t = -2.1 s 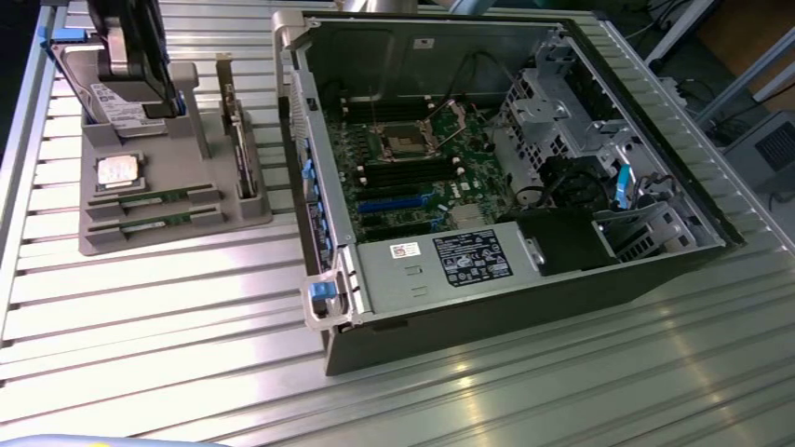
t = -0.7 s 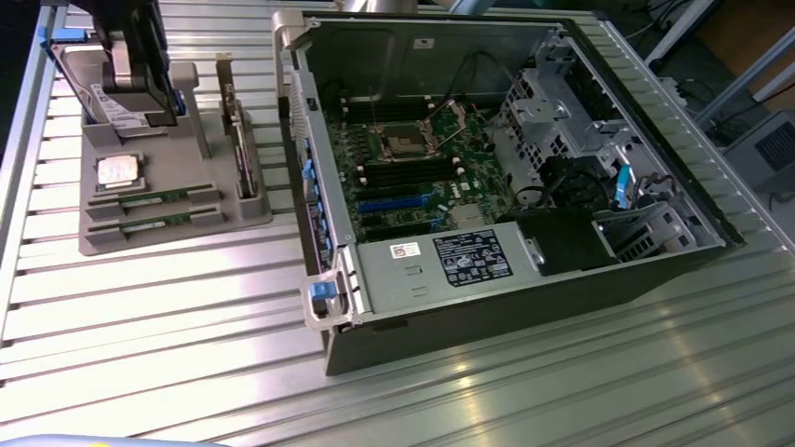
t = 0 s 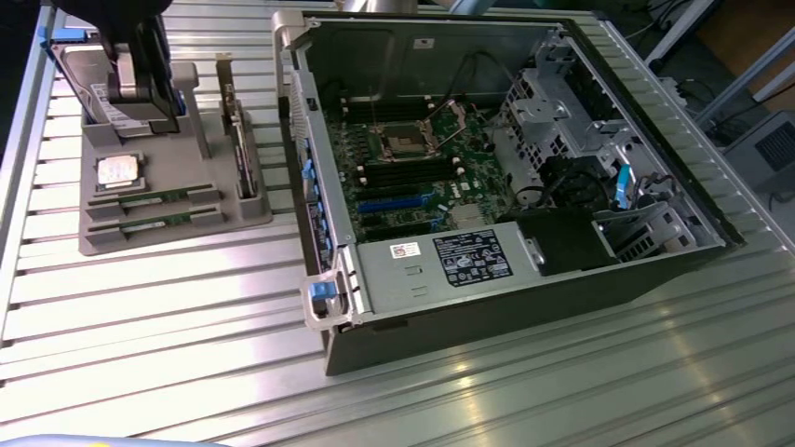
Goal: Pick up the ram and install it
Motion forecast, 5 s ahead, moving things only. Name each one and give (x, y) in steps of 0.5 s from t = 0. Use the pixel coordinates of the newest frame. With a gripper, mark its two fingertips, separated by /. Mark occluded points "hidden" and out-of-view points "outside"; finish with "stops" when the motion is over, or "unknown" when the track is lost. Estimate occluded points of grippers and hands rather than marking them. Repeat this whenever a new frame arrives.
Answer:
robot gripper: (164, 133)/(163, 117) (166, 136)/(164, 120) (166, 137)/(165, 120) (167, 138)/(166, 122) (168, 140)/(166, 124) (169, 142)/(166, 125) (169, 143)/(167, 127) (169, 145)/(168, 129) stops

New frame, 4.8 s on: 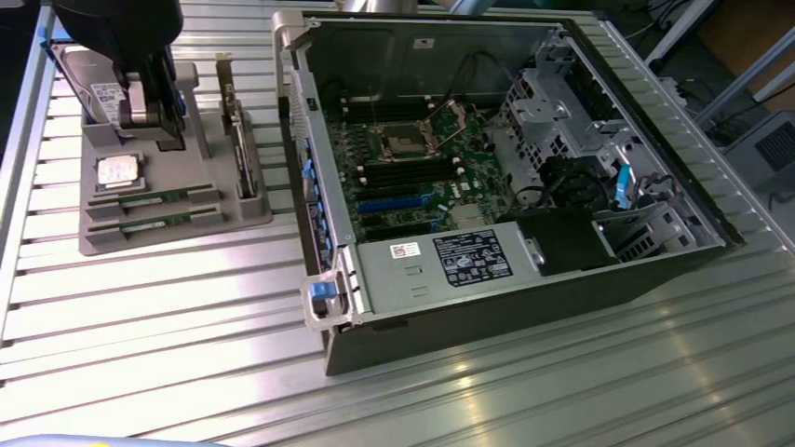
robot gripper: (171, 150)/(169, 134) (172, 152)/(170, 136) (173, 154)/(171, 139) (174, 157)/(171, 142) (175, 160)/(172, 145) (176, 163)/(173, 148) (176, 166)/(174, 151) (177, 169)/(175, 155) (178, 173)/(176, 158) (179, 176)/(176, 161) (180, 179)/(177, 164)

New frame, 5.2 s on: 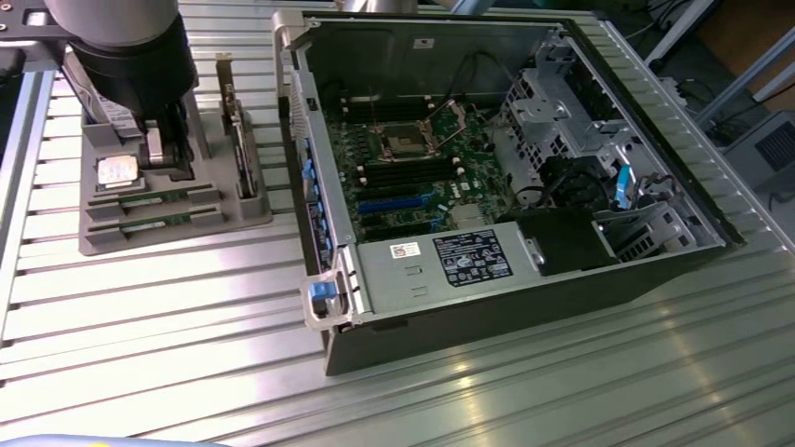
robot gripper: (180, 180)/(178, 165) (178, 187)/(175, 172) (176, 194)/(173, 179) (174, 201)/(171, 186) (173, 206)/(170, 191) (172, 210)/(169, 195) (170, 215)/(168, 200) (168, 220)/(165, 205) stops

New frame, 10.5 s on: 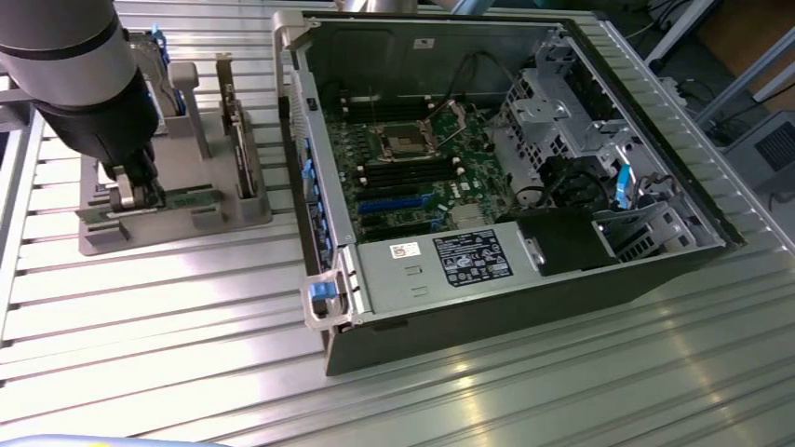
green RAM stick: (145, 207) (142, 203) (139, 198) (137, 194) (134, 189) (132, 187) (130, 183) (127, 179) (126, 176) (123, 173) (121, 170)
robot gripper: (154, 207)/(154, 202) (151, 203)/(151, 198) (149, 198)/(149, 193) (146, 194)/(146, 189) (144, 189)/(144, 184) (142, 187)/(142, 182) (140, 183)/(140, 178) (137, 178)/(137, 173) (136, 175)/(136, 170) (134, 172)/(134, 167) (132, 169)/(132, 164)

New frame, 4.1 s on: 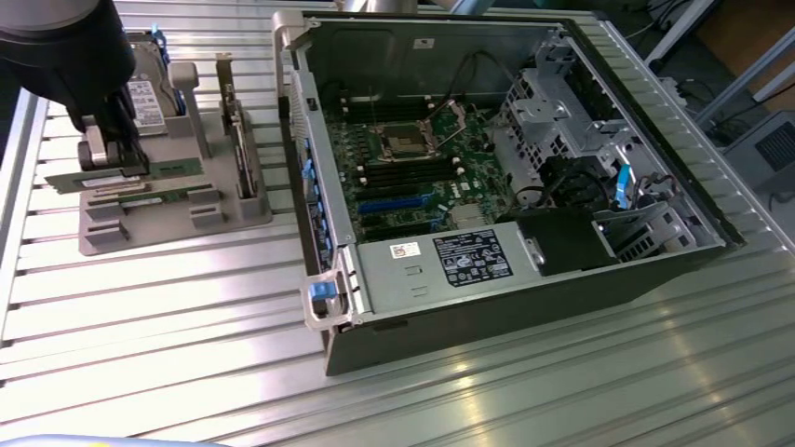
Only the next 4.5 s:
green RAM stick: (125, 175) (123, 172) (121, 170) (119, 166) (118, 165) (116, 161) (114, 158) (112, 155) (109, 151) (107, 148)
robot gripper: (135, 174)/(135, 169) (134, 171)/(134, 166) (132, 168)/(132, 163) (130, 165)/(130, 160) (129, 162)/(129, 157) (126, 160)/(126, 155) (125, 157)/(125, 152) (123, 154)/(123, 149) (121, 149)/(121, 144) (118, 145)/(118, 140)

